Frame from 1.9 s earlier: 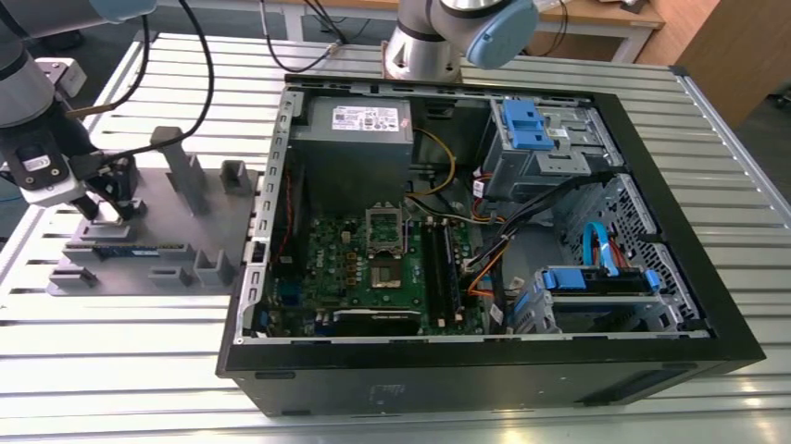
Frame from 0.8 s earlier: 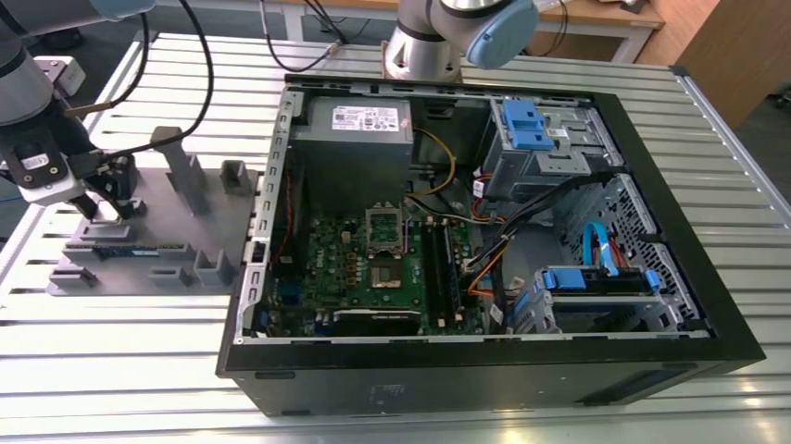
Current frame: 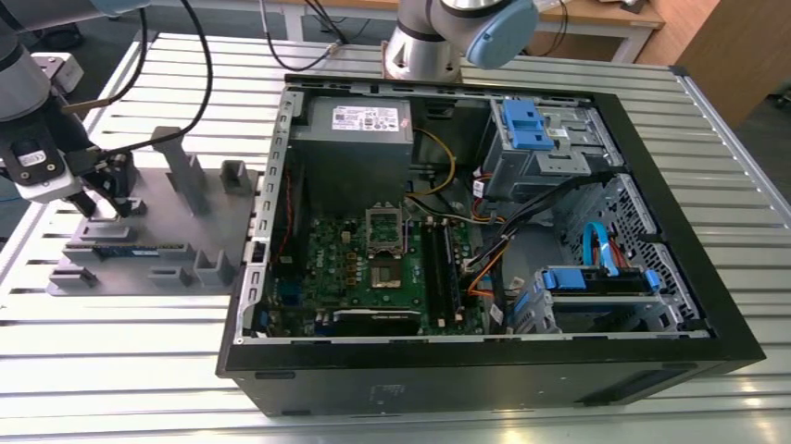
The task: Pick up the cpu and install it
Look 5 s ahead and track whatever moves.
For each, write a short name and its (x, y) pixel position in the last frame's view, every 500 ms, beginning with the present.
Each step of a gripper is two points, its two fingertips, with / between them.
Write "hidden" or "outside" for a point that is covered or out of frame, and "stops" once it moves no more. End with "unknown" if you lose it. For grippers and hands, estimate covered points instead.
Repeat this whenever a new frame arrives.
square silver CPU: (106, 211) (101, 206) (95, 199) (89, 191) (82, 183) (79, 181) (78, 180) (77, 179) (72, 171) (63, 160) (54, 149)
gripper: (137, 227)/(109, 228) (134, 223)/(105, 224) (129, 216)/(99, 217) (123, 208)/(92, 210) (117, 201)/(86, 202) (116, 199)/(85, 200) (116, 199)/(85, 200) (113, 196)/(82, 197) (108, 190)/(76, 191) (102, 181)/(69, 182) (96, 173)/(62, 174)

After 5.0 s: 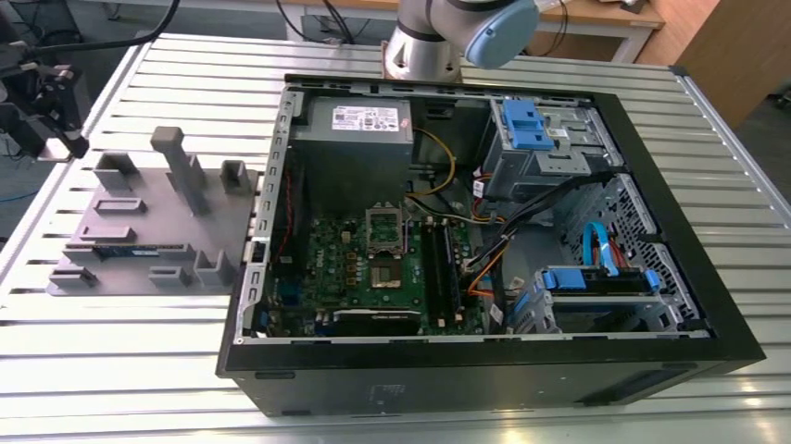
square silver CPU: (54, 149) (54, 149) (52, 147) (45, 138) (31, 122) (27, 118) (26, 117) (27, 117) (33, 117) stops
gripper: (96, 173)/(62, 174) (96, 173)/(62, 174) (93, 169)/(58, 170) (85, 159)/(49, 160) (75, 146)/(39, 147) (72, 143)/(36, 144) (72, 142)/(35, 143) (75, 142)/(38, 143) (82, 142)/(45, 143) stops

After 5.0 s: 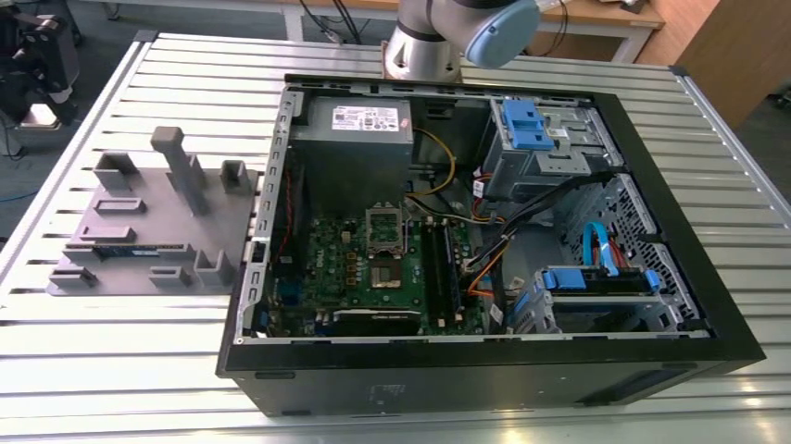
square silver CPU: (38, 117) (45, 117) (54, 117) (65, 117) (73, 117) stops
gripper: (85, 142)/(48, 143) (91, 142)/(54, 143) (100, 142)/(63, 143) (110, 142)/(73, 143) (116, 142)/(80, 143) stops

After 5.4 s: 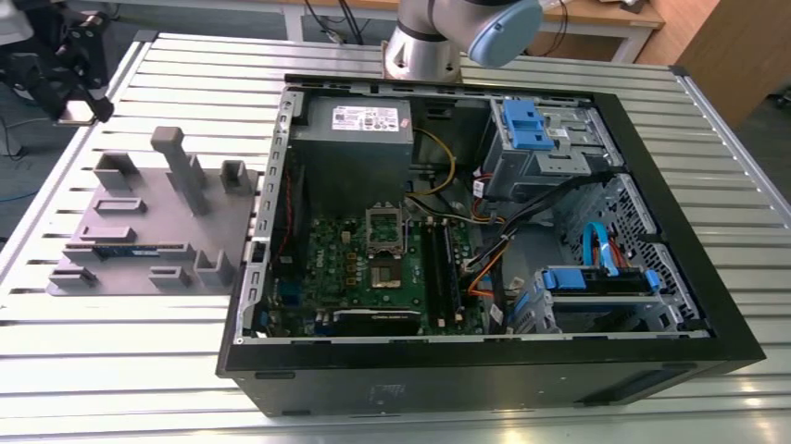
square silver CPU: (77, 112) (80, 113) (84, 113) (89, 113) (93, 113) (98, 113) (102, 114) (107, 115) (113, 115) (118, 115) (123, 115)
gripper: (118, 138)/(82, 139) (122, 138)/(85, 139) (126, 138)/(89, 139) (130, 138)/(93, 139) (134, 138)/(97, 139) (138, 138)/(101, 139) (142, 138)/(106, 139) (147, 138)/(110, 139) (151, 138)/(115, 139) (156, 138)/(120, 139) (161, 138)/(125, 139)

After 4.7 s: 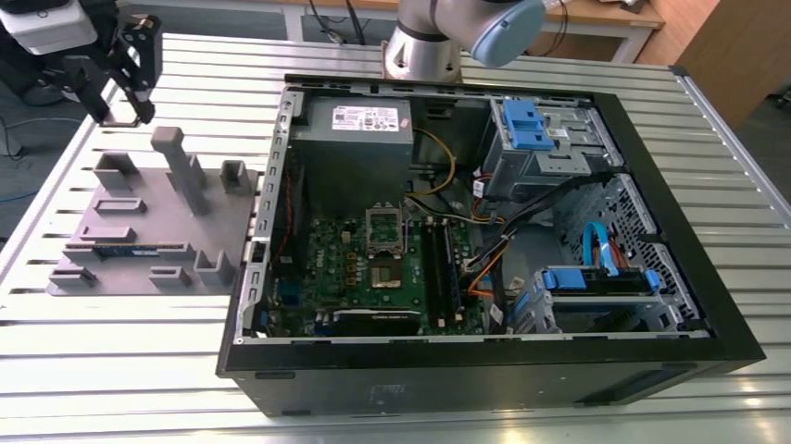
square silver CPU: (120, 115) (125, 115) (131, 115) (137, 116) (144, 116) (151, 116) (161, 116) (171, 117) (183, 117) (196, 117) (214, 118)
gripper: (158, 138)/(122, 139) (163, 138)/(127, 139) (169, 138)/(132, 139) (174, 138)/(138, 139) (180, 138)/(144, 139) (187, 138)/(151, 139) (196, 138)/(160, 139) (206, 138)/(170, 139) (217, 138)/(181, 139) (230, 139)/(195, 139) (245, 139)/(210, 140)

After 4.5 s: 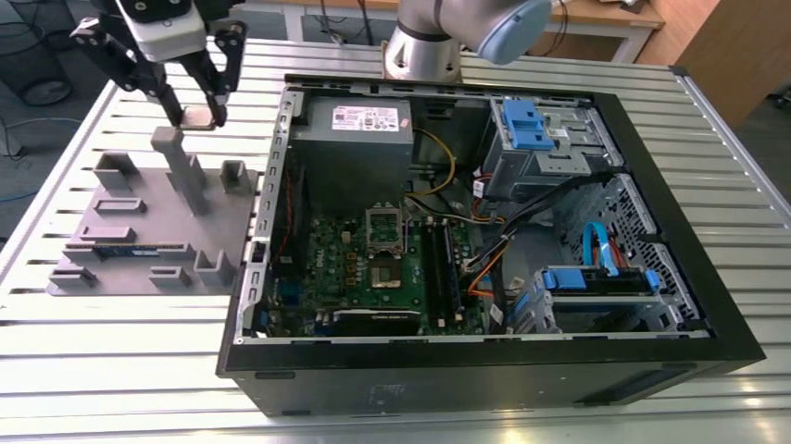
square silver CPU: (196, 117) (214, 118) (232, 119) (250, 120) (268, 120) (287, 121) (305, 121) (324, 122) (342, 123) (360, 123) (377, 124)
gripper: (230, 139)/(195, 139) (245, 139)/(210, 140) (262, 139)/(226, 140) (278, 139)/(243, 140) (296, 139)/(261, 140) (316, 139)/(282, 140) (335, 139)/(300, 140) (351, 139)/(316, 140) (366, 139)/(332, 140) (383, 139)/(349, 140) (398, 139)/(364, 140)

